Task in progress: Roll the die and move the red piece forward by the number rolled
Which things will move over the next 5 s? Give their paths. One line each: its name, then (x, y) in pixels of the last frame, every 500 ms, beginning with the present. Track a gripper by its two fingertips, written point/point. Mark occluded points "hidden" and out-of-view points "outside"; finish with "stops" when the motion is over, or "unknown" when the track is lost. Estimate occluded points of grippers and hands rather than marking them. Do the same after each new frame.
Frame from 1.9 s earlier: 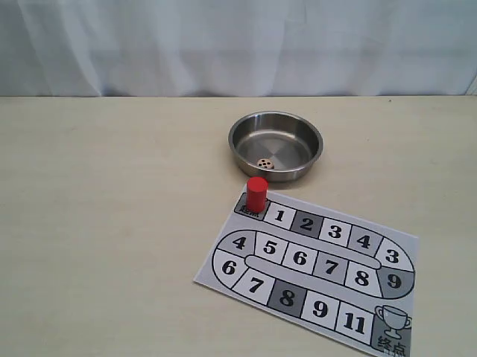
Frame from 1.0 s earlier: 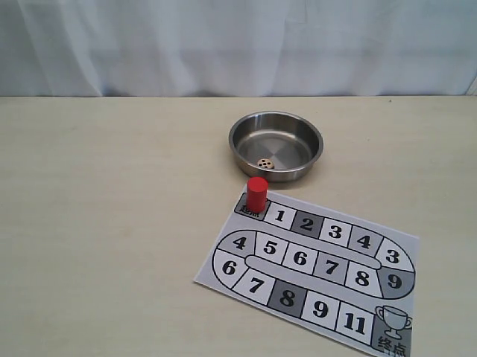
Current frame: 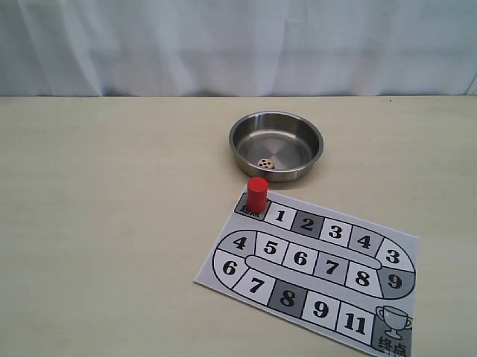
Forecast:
wooden die: (265, 166) (265, 166) (265, 166) (265, 166) (265, 166) (266, 166) (268, 165) (271, 157) (312, 125) (406, 150) (456, 167)
robot's right gripper: outside (395, 67)/(424, 66) (306, 91)/(332, 91) (266, 116)/(294, 118) (255, 143)/(285, 148) (253, 157)/(281, 167) (257, 160)/(278, 167) (257, 157)/(276, 164) (287, 106)/(307, 108) (389, 136)/(413, 129) (466, 169)/outside

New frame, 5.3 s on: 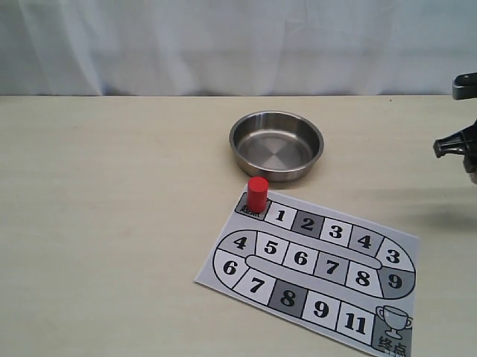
wooden die: (476, 176) (358, 188) (316, 177) stops
robot's right gripper: (464, 166)/outside (385, 158)/(437, 158) (409, 169)/(462, 164) (398, 166)/(417, 163) (335, 189)/(337, 188) (330, 191)/(332, 191) (330, 191)/(332, 191) (330, 191)/(332, 191) (330, 187)/(332, 186) (307, 171)/(309, 170) (236, 183)/(273, 171)

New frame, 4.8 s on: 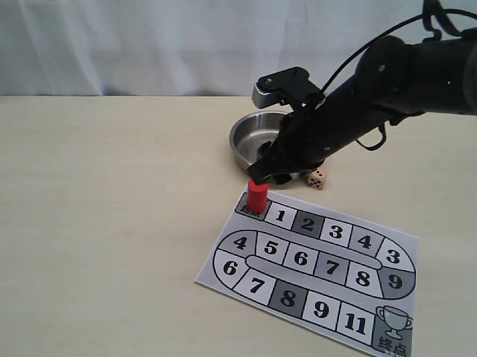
red cylindrical game piece: (256, 195) (256, 195) (256, 195) (256, 195) (256, 195) (256, 195) (265, 194) (274, 194) (279, 200) (286, 195) (306, 188)
robot's right gripper: (252, 178)/(277, 165) (237, 177)/(279, 175) (238, 188)/(277, 178) (235, 185)/(273, 175) (240, 191)/(268, 184) (244, 195)/(265, 189) (248, 173)/(270, 165) (265, 192)/(285, 181) (265, 205)/(287, 196) (265, 187)/(287, 178) (293, 196)/(316, 188)

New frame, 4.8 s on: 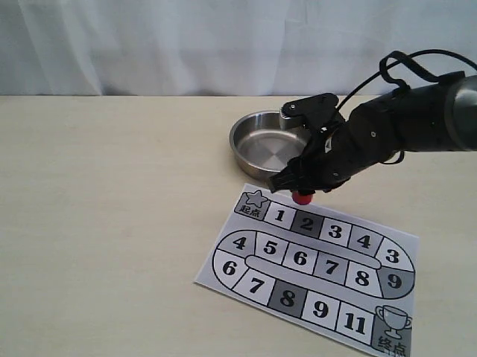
red cylindrical game piece: (304, 187) (310, 190) (315, 192) (324, 204) (334, 218) stops
robot's right gripper: (290, 187)/(312, 180) (294, 210)/(316, 203) (296, 198)/(318, 191) (320, 204)/(344, 198) (321, 217)/(344, 211) (324, 211)/(347, 205) (321, 219)/(345, 213) (312, 208)/(355, 198) (378, 189)/(392, 187) (421, 195)/(424, 195) (433, 180)/(436, 180)

